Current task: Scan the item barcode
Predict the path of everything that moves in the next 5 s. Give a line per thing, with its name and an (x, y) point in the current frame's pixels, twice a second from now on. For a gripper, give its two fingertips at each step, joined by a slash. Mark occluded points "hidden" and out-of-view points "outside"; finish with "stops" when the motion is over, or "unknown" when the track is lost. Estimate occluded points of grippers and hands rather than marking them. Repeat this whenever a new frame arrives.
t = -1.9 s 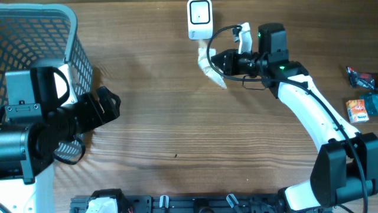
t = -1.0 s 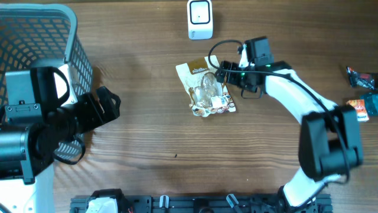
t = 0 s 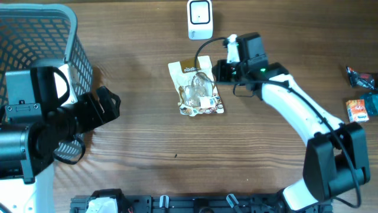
white snack pouch: (196, 86) (196, 86) (196, 86) (215, 75) (208, 74) (210, 75) (223, 76) (213, 74) (203, 72) (197, 54) (198, 43)
robot's left gripper: (85, 115)/(118, 100) (85, 115)/(118, 100) (85, 115)/(118, 100) (85, 115)/(118, 100) (85, 115)/(118, 100) (85, 115)/(118, 100) (85, 115)/(118, 100) (85, 115)/(118, 100) (93, 113)/(124, 97) (132, 96)/(158, 83) (157, 58)/(170, 56)
robot's right gripper: (212, 71)/(216, 70) (181, 109)/(196, 86) (188, 113)/(198, 89) (207, 85)/(207, 85) (193, 68)/(193, 67) (193, 85)/(193, 85) (222, 81)/(222, 81) (195, 65)/(195, 65) (193, 68)/(193, 68) (199, 46)/(199, 46) (206, 34)/(206, 34)

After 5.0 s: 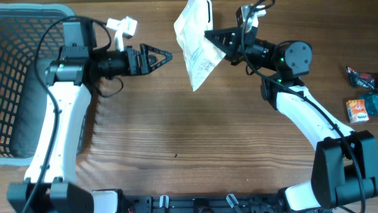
white snack pouch: (198, 43) (202, 37) (189, 40) (186, 40) (186, 43) (200, 61) (200, 70) (197, 70) (194, 67) (211, 36) (199, 12)
robot's left gripper: (157, 58)/(170, 56) (169, 50)/(171, 53) (178, 46)/(180, 47) (179, 43)/(180, 42) (178, 44)/(178, 44) (195, 64)/(195, 64) (193, 72)/(193, 72) (191, 74)/(191, 74) (184, 76)/(193, 70) (145, 66)/(172, 55) (141, 76)/(169, 65)
robot's right gripper: (206, 34)/(206, 34) (213, 23)/(213, 24) (198, 29)/(198, 30) (194, 32)/(194, 32) (211, 28)/(212, 33) (208, 44)/(216, 48) (203, 62)/(213, 68) (194, 62)/(200, 69) (197, 63)/(198, 64) (219, 30)/(219, 31) (209, 7)/(210, 8)

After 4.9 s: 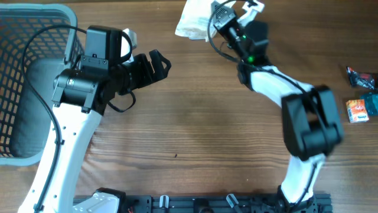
white snack pouch: (199, 12) (199, 11) (267, 10) (348, 66) (365, 85) (366, 88) stops
robot's right gripper: (212, 6)/(213, 6) (207, 2)/(208, 2) outside outside outside (347, 64)/(366, 90) (327, 98)/(340, 130) (292, 92)/(322, 96) (271, 109)/(300, 102) (269, 110)/(300, 107) (271, 110)/(304, 106)

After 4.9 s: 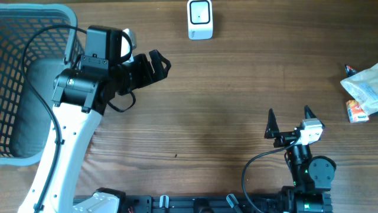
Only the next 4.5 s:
robot's left gripper: (141, 76)/(169, 65) (141, 76)/(169, 65) (139, 76)/(167, 65) (109, 89)/(142, 89) (101, 108)/(131, 109) (99, 107)/(129, 108) (101, 113)/(131, 112) (97, 113)/(129, 113) stops

